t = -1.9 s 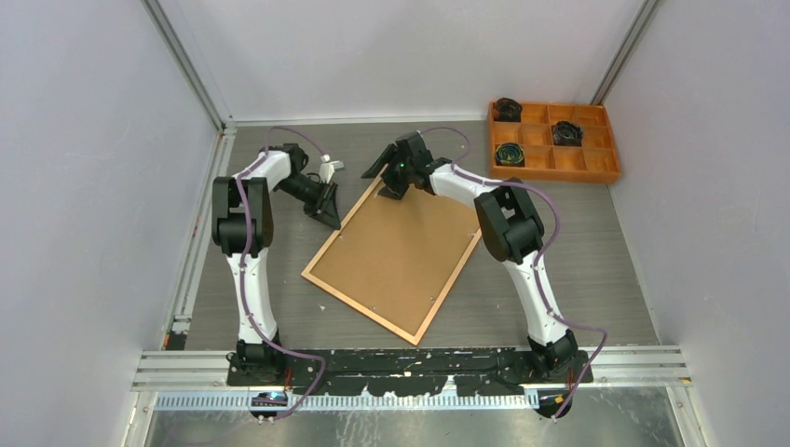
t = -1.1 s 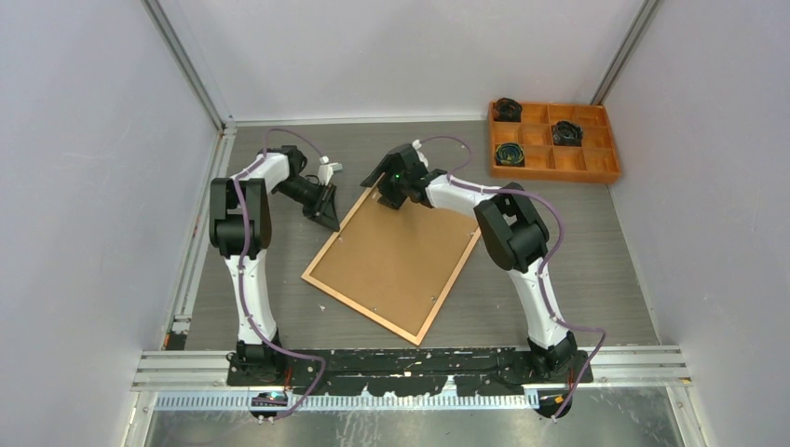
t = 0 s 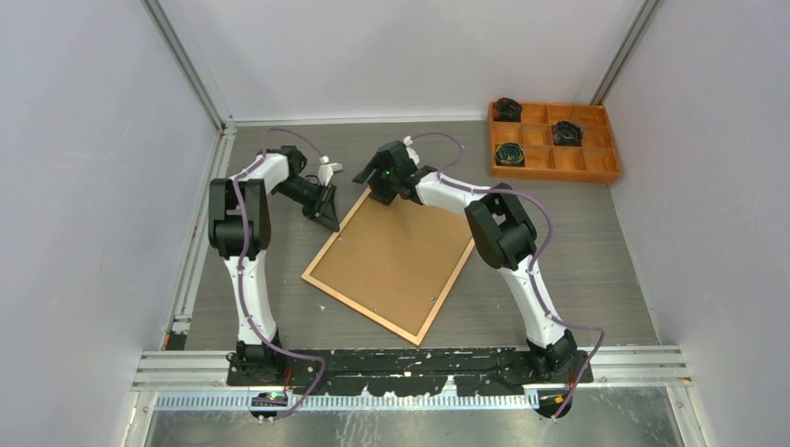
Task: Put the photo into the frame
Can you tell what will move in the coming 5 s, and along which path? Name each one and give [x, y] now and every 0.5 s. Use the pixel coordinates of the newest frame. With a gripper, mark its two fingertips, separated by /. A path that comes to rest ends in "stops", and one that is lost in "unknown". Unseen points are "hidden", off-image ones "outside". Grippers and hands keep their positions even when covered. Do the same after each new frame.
robot's left gripper: [338, 229]/[340, 229] [338, 229]/[339, 230] [337, 229]/[339, 230] [330, 233]/[332, 233] [320, 252]/[322, 252] [318, 267]/[320, 269] [331, 295]/[333, 298] [359, 313]/[362, 321] [323, 231]/[331, 241] [290, 211]/[295, 212] [296, 215]/[299, 215]
robot's right gripper: [356, 181]/[372, 195] [357, 182]/[372, 196] [359, 183]/[375, 197] [371, 185]/[392, 203] [449, 206]/[472, 230] [450, 225]/[476, 246] [413, 186]/[440, 202] [391, 173]/[416, 189] [409, 171]/[435, 187] [377, 177]/[404, 194] [352, 205]/[378, 221]

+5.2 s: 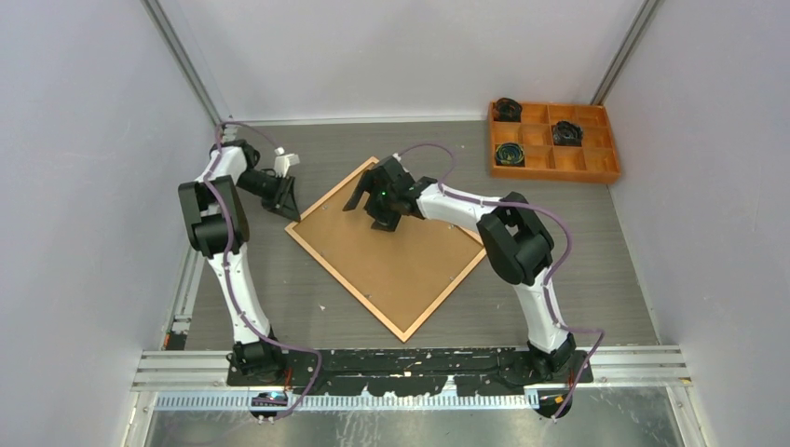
wooden picture frame with photo: [389, 245] [398, 253] stops
robot's left gripper: [297, 218]/[301, 219] [304, 236]/[305, 236] [306, 245]/[307, 245] [306, 245]/[307, 245] [306, 245]/[308, 245] [306, 245]/[308, 245] [304, 246]/[307, 246] [287, 234]/[299, 240] [280, 251]/[294, 261] [280, 255]/[294, 266] [283, 254]/[295, 275]
robot's right gripper: [347, 208]/[373, 224] [331, 208]/[356, 225] [315, 216]/[339, 233] [310, 213]/[333, 230] [309, 212]/[331, 229] [309, 210]/[332, 228] [315, 218]/[340, 232] [352, 297]/[376, 285] [357, 318]/[373, 303] [362, 311]/[374, 298] [368, 306]/[373, 301]

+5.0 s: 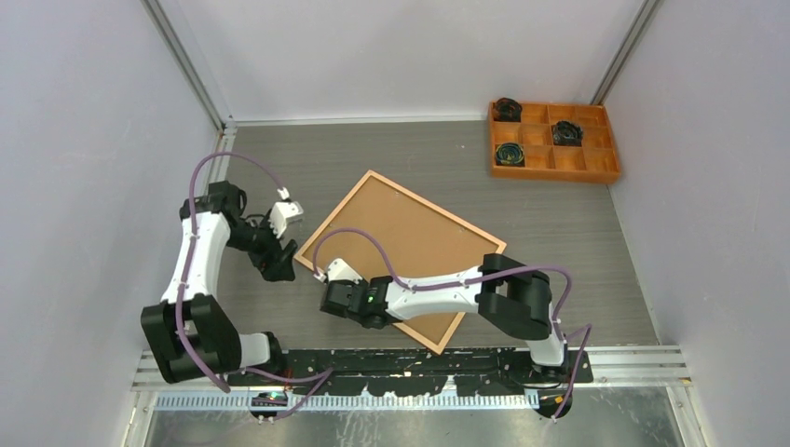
wooden picture frame with photo: [402, 257] [395, 249] [395, 248] [393, 252] [387, 247] [382, 243] [377, 234] [381, 207] [384, 194] [382, 200] [379, 221]
robot's left gripper: [284, 255]/[295, 277] [297, 246]/[299, 283] [317, 213]/[316, 244] [331, 215]/[328, 234] [327, 217]/[325, 224] [323, 216]/[321, 223] [322, 213]/[321, 221] [305, 153]/[321, 194] [262, 140]/[296, 169] [271, 194]/[301, 211] [270, 214]/[300, 226]
robot's right gripper: [368, 306]/[373, 301] [354, 277]/[360, 272] [356, 266]/[362, 261] [355, 264]/[360, 259] [350, 259]/[380, 237] [372, 280]/[398, 246] [389, 260]/[397, 249] [390, 213]/[400, 205] [407, 158]/[415, 160] [427, 203]/[434, 206] [433, 239]/[440, 242]

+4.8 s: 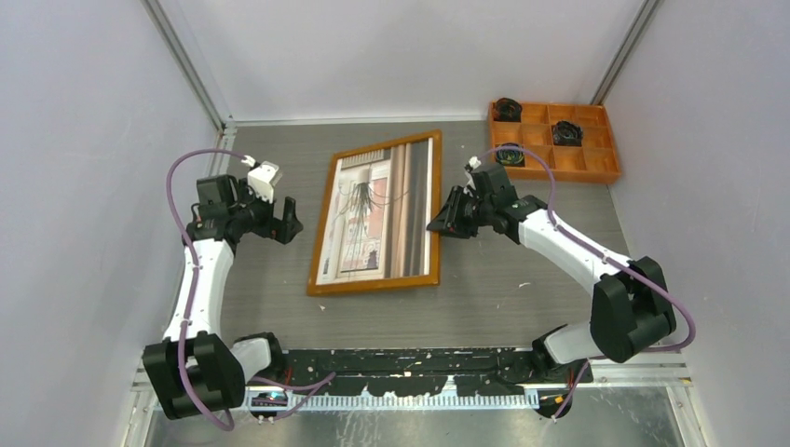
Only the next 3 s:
wooden picture frame with photo: [378, 214] [380, 230] stops
robot's left gripper: [271, 212]/[302, 225] [269, 215]/[299, 228] [268, 216]/[298, 228] [264, 237]/[296, 235] [261, 220]/[293, 217] [281, 216]/[313, 218] [278, 214]/[311, 216]
robot's right gripper: [430, 229]/[437, 232] [436, 251]/[443, 254] [436, 241]/[465, 250] [518, 206]/[552, 220] [543, 215]/[574, 233] [535, 207]/[567, 222] [529, 208]/[561, 221]

